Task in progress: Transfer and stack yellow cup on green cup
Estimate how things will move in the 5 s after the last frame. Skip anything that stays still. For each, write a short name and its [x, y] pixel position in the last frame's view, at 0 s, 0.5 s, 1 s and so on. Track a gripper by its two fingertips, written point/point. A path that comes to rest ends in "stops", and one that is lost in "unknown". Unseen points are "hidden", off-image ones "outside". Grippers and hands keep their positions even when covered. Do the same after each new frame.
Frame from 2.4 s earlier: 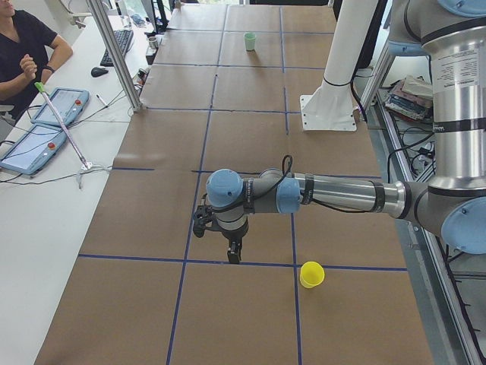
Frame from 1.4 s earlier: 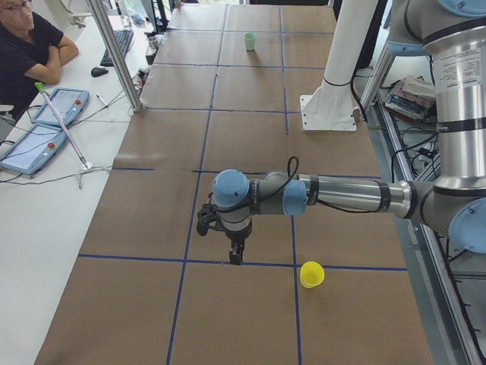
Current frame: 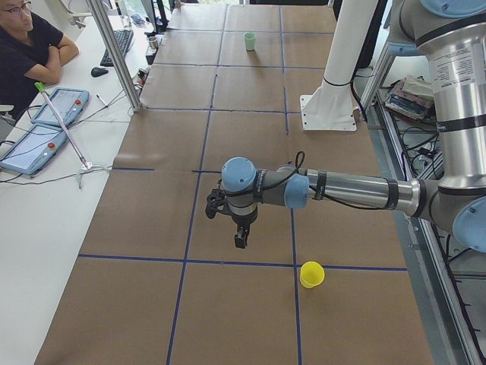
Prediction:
robot's left gripper: [247, 237]/[249, 214] [258, 227]/[250, 210] [265, 231]/[249, 219] [277, 238]/[255, 234] [291, 237]/[267, 240] [299, 249]/[275, 256] [307, 260]/[285, 269] [320, 268]/[298, 279] [324, 278]/[302, 289] [329, 291]/[313, 300] [319, 294]/[301, 300]

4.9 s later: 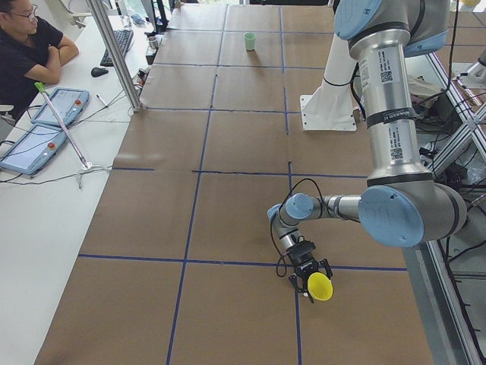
yellow cup: [319, 286] [271, 249] [224, 213] [191, 178] [193, 147] [201, 120] [221, 109] [226, 100] [231, 94] [237, 90] [242, 86]
robot's left gripper: [325, 295]/[307, 302] [270, 278]/[251, 278] [218, 238]/[202, 233] [190, 189]/[179, 182] [182, 156]/[179, 147] [199, 134]/[201, 125] [220, 122]/[225, 114] [224, 109]/[231, 101] [226, 98]/[234, 93] [231, 95]/[240, 90] [235, 95]/[244, 90]
robot's right gripper: [263, 11]/[259, 7] [261, 9]/[257, 6] [260, 11]/[256, 7] [259, 12]/[255, 8] [258, 12]/[253, 9] [254, 13]/[249, 10] [242, 19]/[238, 15] [237, 41]/[236, 37] [244, 63]/[245, 59] [245, 70]/[249, 66] [240, 76]/[246, 71]

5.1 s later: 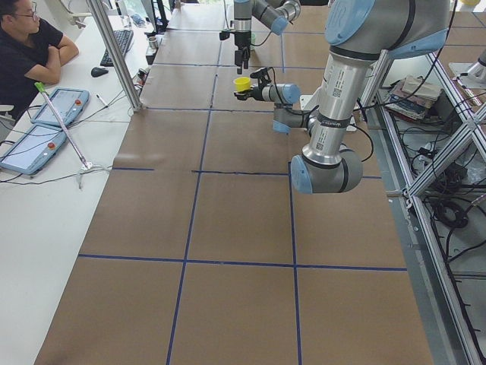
yellow cup: [242, 85] [243, 84] [243, 83] [243, 81] [243, 80] [244, 80] [237, 76] [227, 66] [216, 52] [221, 42] [229, 33]
robot's left gripper: [235, 95]/[244, 90] [236, 93]/[245, 89] [236, 91]/[245, 86] [236, 90]/[245, 85] [236, 90]/[245, 85] [235, 89]/[248, 83] [235, 89]/[248, 82] [235, 89]/[248, 82] [241, 88]/[253, 81] [238, 99]/[248, 91] [225, 118]/[233, 108]
robot's right gripper: [240, 77]/[246, 72] [242, 79]/[248, 75] [245, 82]/[250, 77] [246, 82]/[250, 78] [248, 81]/[249, 80] [248, 81]/[249, 80] [243, 77]/[243, 77] [229, 67]/[230, 67] [220, 53]/[221, 53] [225, 42]/[226, 42] [235, 35]/[235, 34]

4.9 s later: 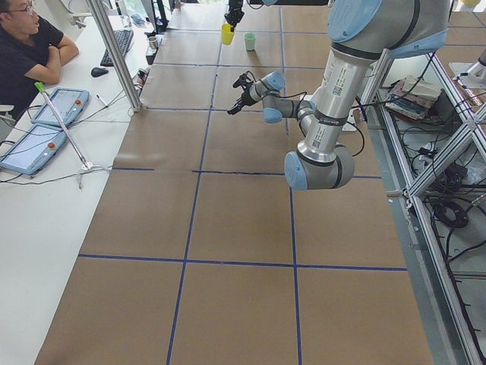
yellow cup: [227, 34] [238, 30] [246, 27] [247, 27] [249, 27] [250, 29] [250, 35] stops
robot's left gripper: [229, 113]/[237, 103] [212, 132]/[217, 120] [208, 142]/[213, 129] [209, 142]/[213, 128] [209, 141]/[213, 128] [209, 140]/[213, 127] [209, 140]/[213, 127] [209, 141]/[213, 128] [197, 155]/[204, 142] [183, 189]/[195, 172] [187, 221]/[199, 198]
robot's right gripper: [233, 36]/[233, 36] [244, 30]/[244, 29] [251, 30]/[251, 30] [253, 30]/[253, 30] [254, 29]/[254, 29] [254, 29]/[254, 29] [254, 29]/[255, 29] [250, 28]/[258, 25] [245, 19]/[252, 16] [245, 15]/[249, 11] [249, 13]/[250, 7]

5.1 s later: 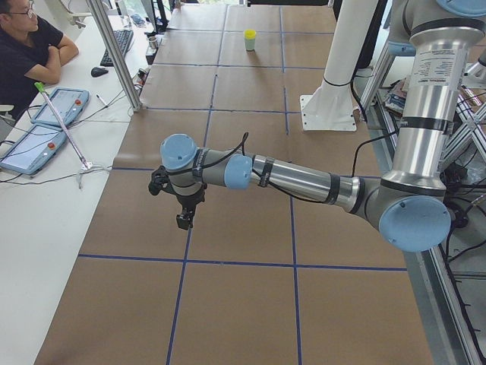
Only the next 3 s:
robot's left gripper: [190, 225]/[201, 202] [217, 252]/[224, 226] [236, 262]/[241, 235] [241, 259]/[245, 232] stops

